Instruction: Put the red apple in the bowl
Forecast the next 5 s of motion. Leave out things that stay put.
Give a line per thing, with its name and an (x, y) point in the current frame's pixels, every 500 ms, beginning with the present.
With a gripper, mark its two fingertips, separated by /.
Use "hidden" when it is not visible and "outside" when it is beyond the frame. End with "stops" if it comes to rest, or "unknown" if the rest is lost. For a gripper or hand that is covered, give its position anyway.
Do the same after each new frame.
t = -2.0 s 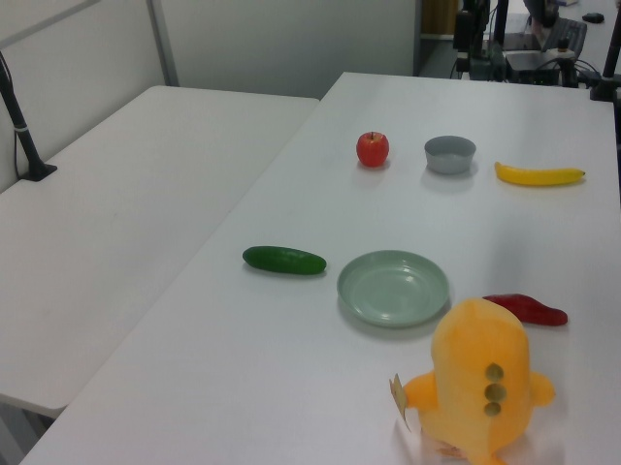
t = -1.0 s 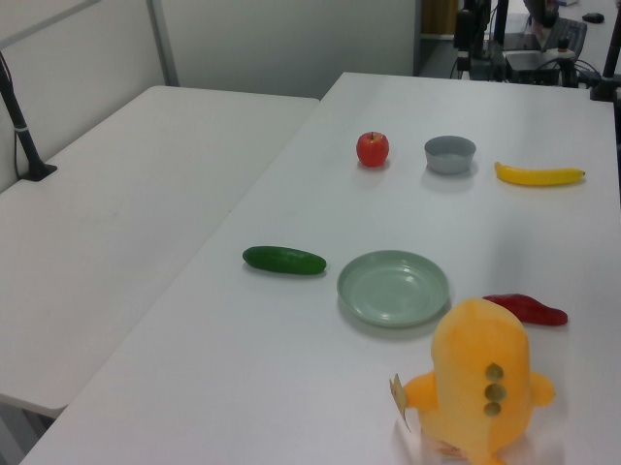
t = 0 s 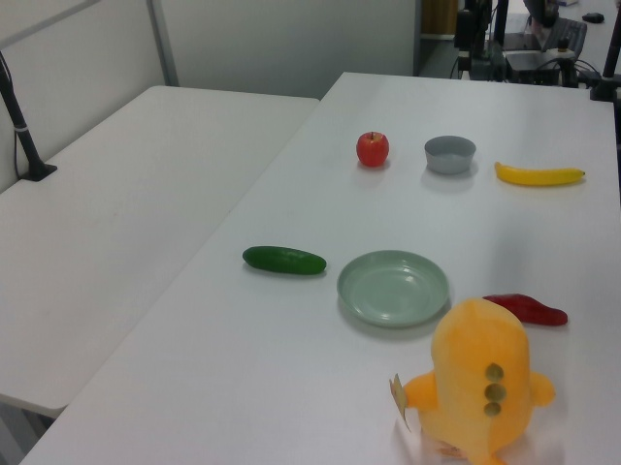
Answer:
gripper: (477, 53)/(464, 70) (478, 51)/(465, 68) (478, 51)/(465, 68) (478, 51)/(465, 68) (477, 55)/(465, 72) (462, 58)/(450, 75) (405, 68)/(391, 85) (378, 88)/(363, 105) (369, 109)/(353, 126) (372, 117)/(356, 136) (377, 127)/(363, 148)

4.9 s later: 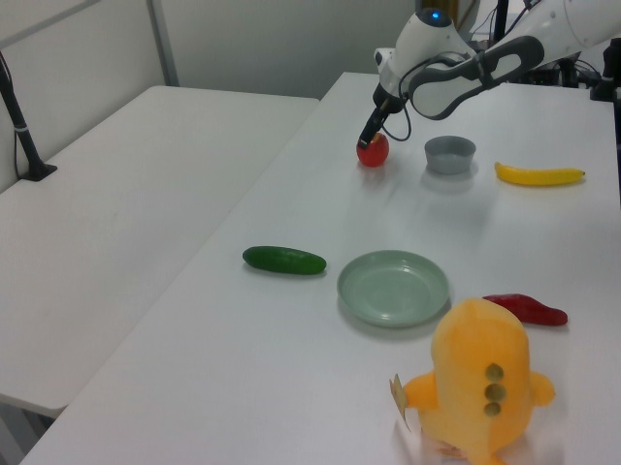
red apple: (373, 149) (374, 148) (373, 143) (379, 116) (406, 98) (441, 101) (460, 113) (454, 134) (451, 144) stops
gripper: (377, 127)/(363, 147) (380, 135)/(367, 156) (379, 140)/(369, 158) (381, 107)/(370, 125) (411, 87)/(399, 105) (448, 93)/(437, 112) (468, 106)/(462, 124) (456, 126)/(451, 145) (453, 137)/(448, 156) (451, 134)/(444, 156) (441, 95)/(431, 115)

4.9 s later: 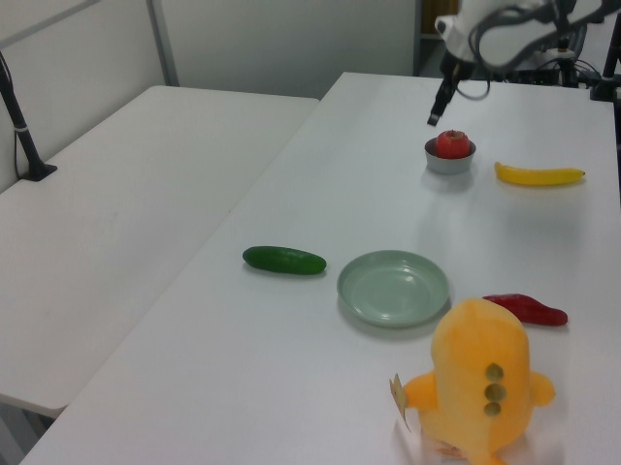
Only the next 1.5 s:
gripper: (442, 101)/(432, 122) (449, 49)/(434, 62) (494, 26)/(481, 38) (495, 44)/(487, 57)

